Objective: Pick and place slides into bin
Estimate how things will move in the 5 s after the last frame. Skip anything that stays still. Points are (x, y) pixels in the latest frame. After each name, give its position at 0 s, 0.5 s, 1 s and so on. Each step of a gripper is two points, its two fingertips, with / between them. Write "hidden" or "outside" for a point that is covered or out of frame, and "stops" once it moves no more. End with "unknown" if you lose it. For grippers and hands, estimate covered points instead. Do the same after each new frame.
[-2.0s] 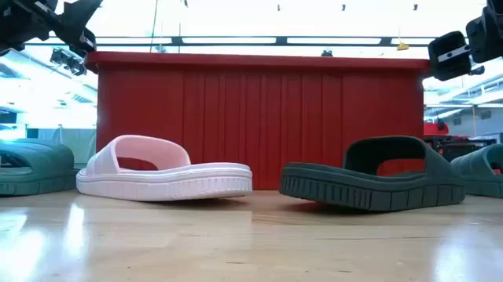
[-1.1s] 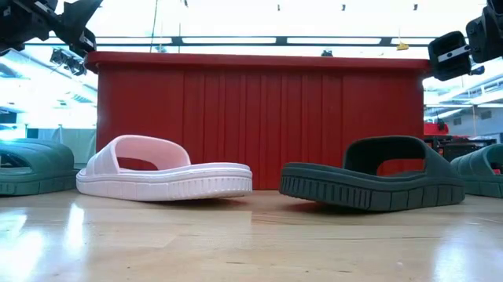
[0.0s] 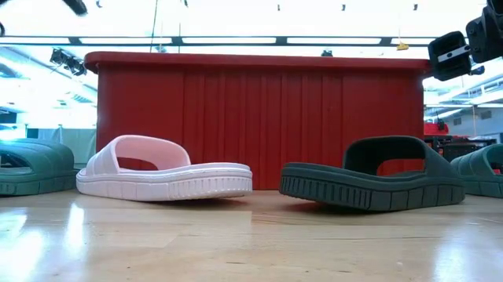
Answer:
green slide sandal: (484, 171) (484, 171) (484, 171) (484, 171) (484, 171) (484, 171) (481, 171) (477, 143) (479, 72) hidden (316, 63)
robot's right gripper: outside/(494, 10) outside/(493, 12) outside outside outside outside outside outside outside outside (341, 7)/(341, 7)

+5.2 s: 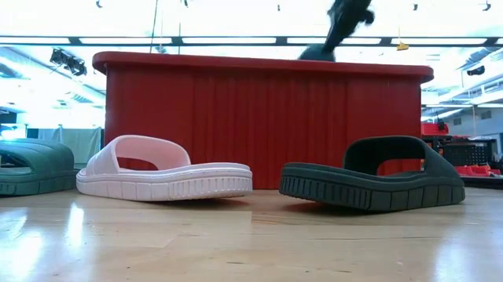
green slide sandal: (33, 168) (33, 168) (33, 168) (33, 168) (33, 168) (33, 168) (33, 168) (33, 168) (33, 168) (30, 165) (97, 104)
robot's left gripper: outside outside outside outside outside outside outside/(20, 39) outside/(6, 107) outside outside outside
robot's right gripper: (324, 58)/(324, 58) (327, 133)/(327, 133) (326, 132)/(326, 132) (349, 137)/(348, 136) (353, 133)/(353, 131) (349, 33)/(348, 42) outside outside outside stops

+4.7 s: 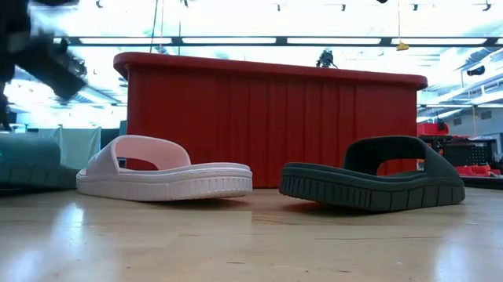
green slide sandal: (28, 164) (143, 65) (314, 2) (324, 9) (313, 14) (339, 11) (366, 7) (340, 27) hidden hidden hidden
pink slide sandal: (163, 172) (172, 172) stops
robot's right gripper: outside outside outside outside outside/(350, 5) (345, 41)/(337, 40) (395, 18)/(389, 20) (359, 42)/(361, 41) (313, 126)/(316, 126) (308, 164)/(318, 161) (287, 121)/(298, 122)

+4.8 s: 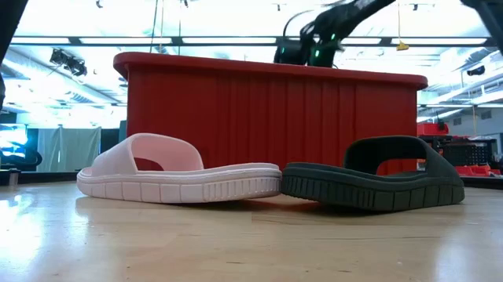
robot's left gripper: outside outside outside (246, 96)/(246, 96) (245, 140)/(245, 140) (246, 167)/(246, 167) (268, 141)/(268, 141) (280, 110)/(280, 110) outside outside outside
robot's right gripper: (300, 135)/(312, 134) (292, 124)/(297, 124) (279, 107)/(279, 107) (326, 1)/(326, 1) (355, 19)/(355, 20) (353, 47)/(353, 47) (352, 46)/(353, 47) (355, 33)/(355, 34) outside (493, 51)/(480, 74) (443, 137)/(444, 158)

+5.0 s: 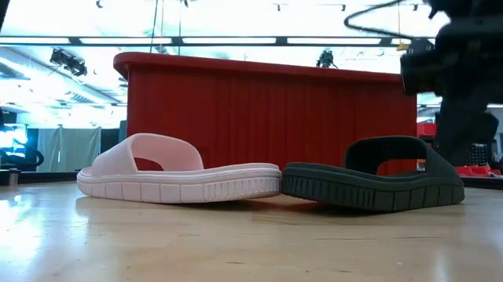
black slide sandal: (374, 177) (364, 178) (354, 180) (353, 152) (399, 35) hidden (292, 13) hidden hidden hidden hidden
robot's right gripper: (443, 137)/(444, 158) (424, 136)/(428, 160) (414, 146)/(418, 174) (407, 136)/(407, 148) outside outside outside (256, 84)/(256, 84) (266, 109)/(266, 109) (271, 104)/(270, 104) (248, 101)/(248, 101)

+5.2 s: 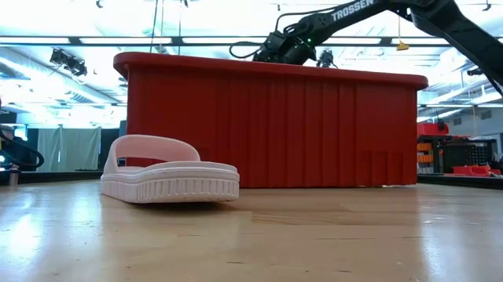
robot's left gripper: outside outside outside (222, 12)/(224, 11) (237, 128)/(247, 126) (245, 154)/(255, 155) (236, 155)/(238, 155) (257, 132)/(259, 132) (227, 137)/(230, 137) (257, 159)/(264, 158) (264, 152)/(279, 146)
robot's right gripper: (250, 105)/(250, 106) (254, 112)/(257, 111) (273, 119)/(275, 121) (279, 47)/(279, 48) outside outside outside outside outside outside outside

